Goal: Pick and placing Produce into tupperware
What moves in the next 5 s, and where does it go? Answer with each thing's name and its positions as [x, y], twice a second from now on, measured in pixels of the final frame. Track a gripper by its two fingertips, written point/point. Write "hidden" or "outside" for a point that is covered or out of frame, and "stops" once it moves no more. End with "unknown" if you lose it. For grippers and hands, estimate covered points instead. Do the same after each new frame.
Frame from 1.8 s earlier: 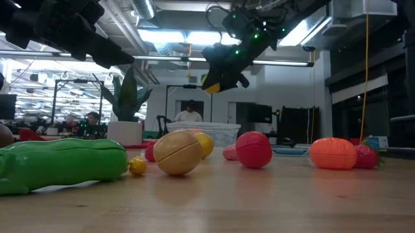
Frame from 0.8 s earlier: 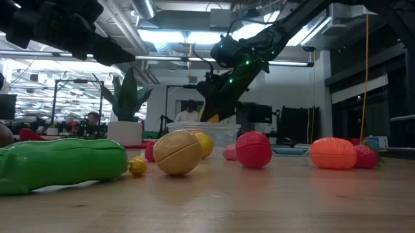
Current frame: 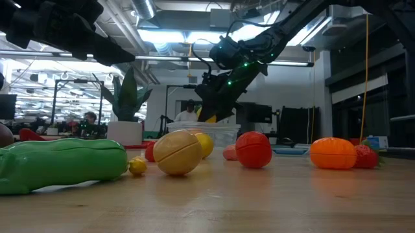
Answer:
yellow toy fruit: [207, 116] [206, 116] [206, 137] stops
robot's left gripper: [134, 58]/[120, 50] [134, 58]/[120, 50] [133, 60]/[119, 53] [133, 59]/[119, 52] [135, 49]/[120, 40] [136, 43]/[122, 32] [136, 44]/[122, 32] [136, 45]/[122, 31] [139, 58]/[131, 47] [135, 88]/[130, 81] [125, 102]/[119, 98]
robot's right gripper: [198, 123]/[207, 124] [196, 121]/[206, 123] [195, 121]/[207, 123] [193, 93]/[205, 97] [195, 54]/[199, 66] [193, 28]/[193, 48] [210, 30]/[201, 51] [222, 48]/[212, 65] [217, 52]/[211, 69] [214, 60]/[212, 75] [215, 78]/[216, 91]

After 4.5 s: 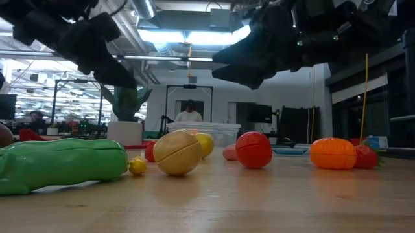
robot's left gripper: [136, 87]/[131, 79] [126, 100]/[120, 95] [119, 124]/[109, 122] [120, 136]/[111, 139] [121, 139]/[114, 142] [121, 149]/[114, 154] [120, 150]/[117, 153] [119, 151]/[117, 153] [119, 149]/[117, 150] [142, 99]/[140, 98] [151, 64]/[149, 61]
robot's right gripper: [213, 59]/[212, 75] [215, 77]/[215, 89] [216, 82]/[217, 94] [216, 82]/[217, 94] [216, 82]/[217, 94] [216, 82]/[217, 94] [216, 82]/[217, 94] [216, 82]/[217, 94] [216, 82]/[217, 94] [217, 82]/[217, 94] [215, 94]/[216, 105]

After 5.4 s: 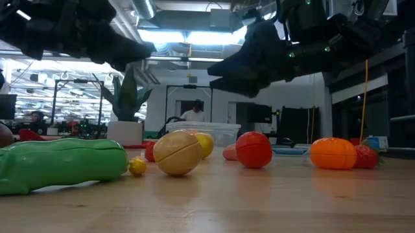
robot's left gripper: [149, 52]/[147, 49] [145, 48]/[143, 45] [147, 60]/[147, 58] [165, 78]/[166, 77] [185, 89]/[187, 89] [186, 87]/[188, 87] [184, 100]/[186, 100] [191, 118]/[192, 119] [185, 129]/[186, 130] stops
robot's right gripper: [208, 71]/[209, 84] [222, 59]/[222, 72] [222, 69]/[228, 80] [222, 70]/[228, 80] [222, 74]/[228, 83] [223, 82]/[228, 90] [222, 81]/[228, 89] [223, 86]/[229, 93] stops

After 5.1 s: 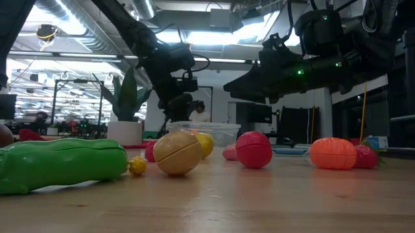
robot's left gripper: [185, 128]/[188, 130] [200, 89]/[203, 87] [179, 66]/[178, 60] [142, 58]/[133, 51] [137, 54]/[125, 46] [138, 48]/[127, 39] [140, 43]/[129, 32] [141, 45]/[133, 35] [142, 46]/[135, 36] stops
robot's right gripper: [223, 89]/[229, 96] [224, 76]/[230, 84] [232, 72]/[236, 80] [244, 54]/[242, 66] [299, 37]/[284, 58] [338, 38]/[319, 55] [367, 66]/[344, 86] [376, 79]/[354, 99] [375, 93]/[352, 107] [384, 98]/[354, 104] [382, 104]/[351, 108]

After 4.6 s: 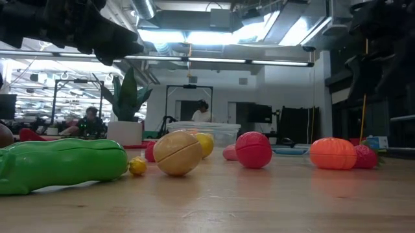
red toy strawberry: [365, 157] [365, 157] [365, 157] [365, 157] [365, 157] [364, 156] [361, 153] [358, 151] [343, 119] [325, 76] [318, 57]
robot's left gripper: [143, 48]/[137, 38] [143, 48]/[137, 38] [142, 52]/[136, 43] [141, 54]/[135, 45] [140, 58]/[134, 49] [140, 58]/[134, 50] [140, 58]/[134, 50] [140, 58]/[134, 50] [140, 58]/[134, 50] [140, 59]/[134, 51] [139, 61]/[133, 53]
robot's right gripper: [381, 95]/[352, 101] [385, 108]/[353, 112] [393, 130]/[358, 133] [395, 151]/[358, 152] [391, 172]/[354, 167] [383, 173]/[356, 169] [379, 173]/[361, 170] [357, 165]/[347, 164] [340, 120]/[330, 124] [320, 73]/[314, 79] [310, 49]/[304, 56]

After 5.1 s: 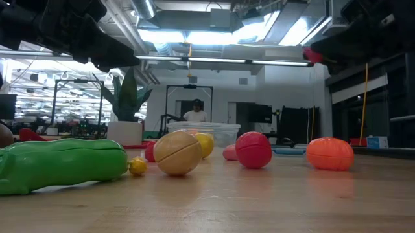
red toy strawberry: [317, 54] [311, 56] [294, 68] [261, 77] [226, 81] [219, 89] [216, 102] [216, 114] [218, 133] [219, 143] [219, 144]
robot's left gripper: [139, 61]/[133, 53] [139, 61]/[133, 53] [140, 61]/[133, 54] [140, 61]/[133, 54] [137, 68]/[130, 63] [136, 70]/[129, 65] stops
robot's right gripper: [312, 48]/[304, 55] [301, 50]/[297, 57] [282, 67]/[282, 72] [247, 77]/[250, 81] [214, 81]/[217, 85] [209, 91]/[212, 94] [208, 98]/[211, 100] [208, 123]/[212, 125] [207, 124]/[213, 126] [210, 98]/[214, 101] [236, 74]/[231, 81]

